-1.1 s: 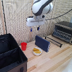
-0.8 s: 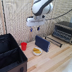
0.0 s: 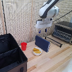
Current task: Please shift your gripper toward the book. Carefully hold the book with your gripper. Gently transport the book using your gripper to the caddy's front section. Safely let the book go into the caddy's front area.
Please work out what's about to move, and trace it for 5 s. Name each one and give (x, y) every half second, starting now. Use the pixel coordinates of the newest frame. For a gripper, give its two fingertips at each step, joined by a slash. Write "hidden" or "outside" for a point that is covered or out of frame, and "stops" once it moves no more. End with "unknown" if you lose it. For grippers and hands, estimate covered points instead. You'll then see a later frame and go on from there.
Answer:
dark blue book: (42, 44) (42, 44) (42, 44) (43, 43) (43, 43) (43, 41) (43, 37) (43, 31) (41, 26) (38, 23) (33, 25)
gripper: (46, 32)/(40, 32) (46, 35)/(40, 36) (43, 38)/(38, 39) (42, 40)/(38, 41) (40, 40)/(38, 41) (41, 39)/(38, 39) (42, 34)/(40, 34) (42, 28)/(40, 28) (41, 23)/(38, 23) (39, 20)/(36, 20) (35, 22)/(33, 21)

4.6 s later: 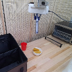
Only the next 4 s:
dark blue book: (37, 23) (31, 25) (28, 25) (26, 25) (22, 32) (19, 39) (18, 41) (18, 43) (19, 47)
gripper: (38, 20)/(36, 20) (34, 22)/(32, 21) (31, 21)/(29, 20) (31, 20)/(29, 19) (29, 24)/(26, 23) (26, 32)/(24, 31) (26, 34)/(24, 33) (26, 36)/(24, 35) (26, 39)/(24, 37)

